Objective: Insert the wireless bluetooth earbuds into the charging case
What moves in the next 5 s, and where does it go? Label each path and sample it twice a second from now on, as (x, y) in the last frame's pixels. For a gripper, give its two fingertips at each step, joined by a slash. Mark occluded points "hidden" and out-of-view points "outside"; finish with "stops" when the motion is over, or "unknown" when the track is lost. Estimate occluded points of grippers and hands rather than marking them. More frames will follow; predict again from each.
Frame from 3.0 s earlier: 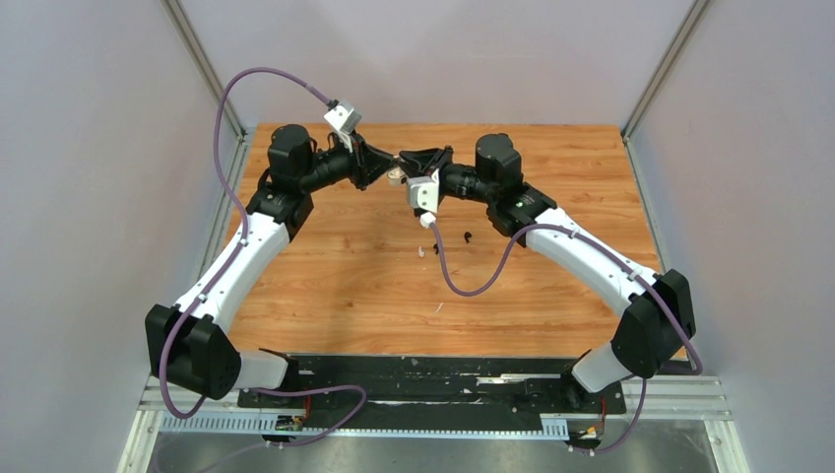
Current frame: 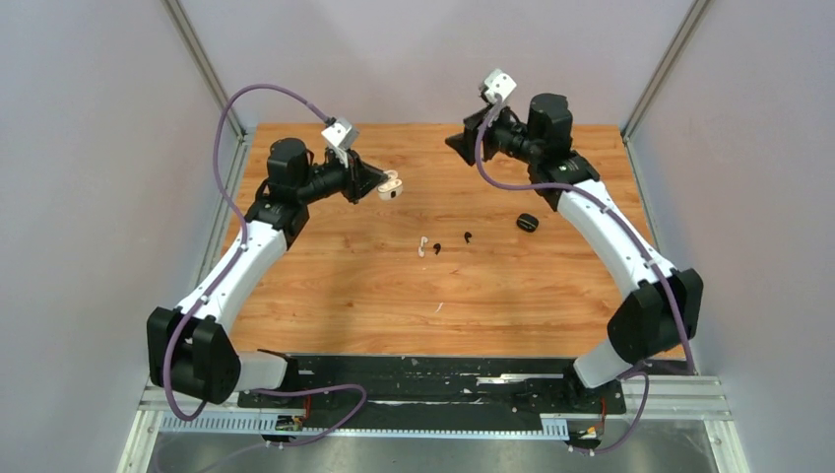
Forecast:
white charging case: (390, 187) (375, 197) (360, 206) (361, 206) (361, 206) (361, 206) (362, 207) (365, 209) (365, 211) stops
robot's left gripper: (385, 173)/(386, 175) (363, 193)/(365, 195) (353, 195)/(355, 197) (354, 194)/(356, 195) (354, 194)/(357, 196) (354, 195)/(357, 196) (355, 196)/(358, 197) (357, 198)/(360, 199) stops
robot's right gripper: (443, 141)/(459, 124) (436, 223)/(440, 213) (415, 240)/(419, 231) (417, 241)/(424, 231) (412, 243)/(420, 238) (421, 241)/(430, 236) (422, 245)/(435, 238) (424, 248)/(434, 239) (420, 248)/(428, 243) (425, 249)/(433, 245) (420, 249)/(428, 235)

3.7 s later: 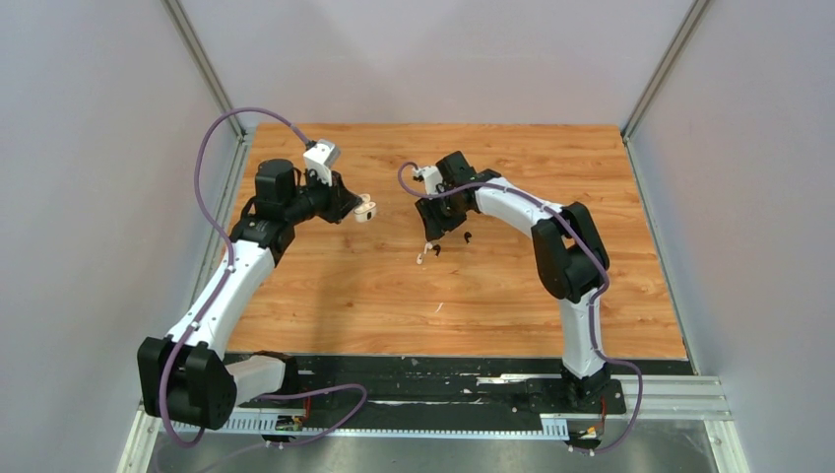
robot's right gripper: (427, 240)/(438, 233) (422, 251)/(430, 246) (421, 251)/(432, 243) (418, 245)/(423, 232) (415, 238)/(417, 232) (418, 238)/(422, 230) (423, 255)/(427, 245) (414, 251)/(416, 246) stops

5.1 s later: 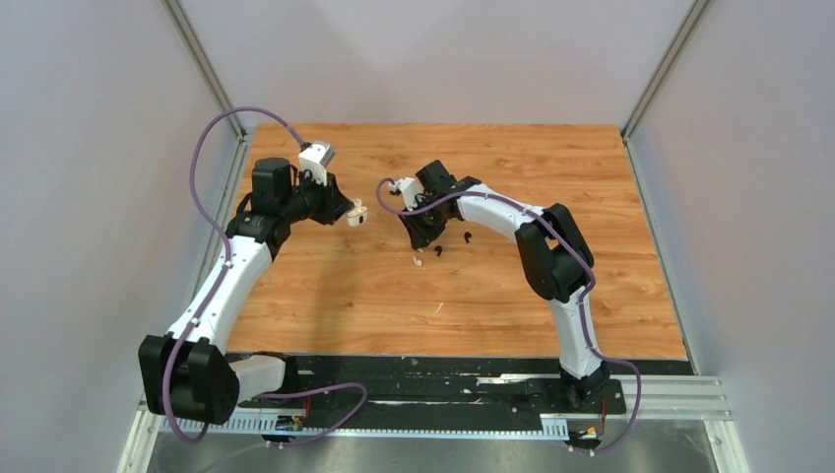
white charging case: (356, 214) (356, 214) (356, 214) (356, 214) (356, 214) (366, 208) (379, 199) (392, 190) (404, 188) (410, 186) (412, 183)
white earbud: (417, 250) hidden hidden hidden hidden hidden hidden (427, 165) (421, 166) stops
robot's left gripper: (349, 202)/(351, 203) (349, 202)/(352, 203) (349, 202)/(352, 203) (350, 203)/(352, 204) (350, 203)/(352, 204) (350, 203)/(352, 204) (352, 203)/(354, 204) (386, 179)/(387, 181) (410, 173)/(411, 175) (413, 168)/(414, 170) (414, 166)/(414, 168)
robot's right gripper: (413, 248)/(418, 242) (410, 247)/(415, 241) (410, 247)/(418, 236) (409, 248)/(417, 237) (412, 251)/(418, 241) (413, 250)/(418, 242) (412, 233)/(415, 230) (433, 164)/(432, 159) (421, 170)/(418, 165) stops

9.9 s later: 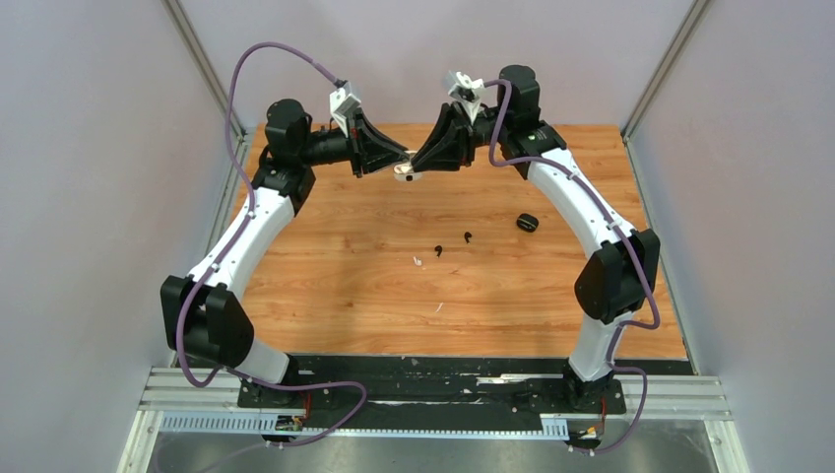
robot's right gripper: (414, 167)/(411, 162) (415, 167)/(412, 159) (414, 163)/(412, 152) (391, 158)/(405, 127) (389, 168)/(409, 141) (393, 164)/(415, 141) (396, 163)/(418, 144) (402, 158)/(425, 141) (400, 157)/(418, 139) (418, 151)/(424, 129) (406, 175)/(407, 160)

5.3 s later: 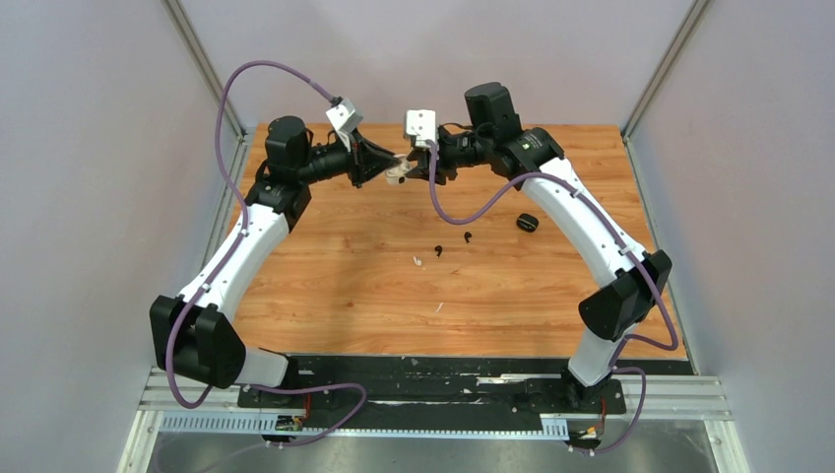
white charging case: (399, 171) (398, 173) (397, 175) (397, 176) (403, 178) (406, 172) (408, 160) stops
white earbud: (402, 169) (401, 170) (401, 170) (401, 170) (405, 165) (404, 157) (399, 146) (400, 138) stops
robot's left gripper: (397, 158)/(398, 160) (396, 158)/(397, 160) (397, 162)/(399, 164) (397, 162)/(398, 164) (402, 166)/(403, 168) (407, 157)/(408, 159) (407, 135)/(408, 137) stops
robot's right gripper: (407, 175)/(408, 160) (405, 167)/(406, 161) (404, 171)/(404, 162) (403, 171)/(403, 168) (420, 157)/(419, 156) (405, 156)/(405, 155) (399, 143)/(399, 142) (405, 136)/(405, 135) stops

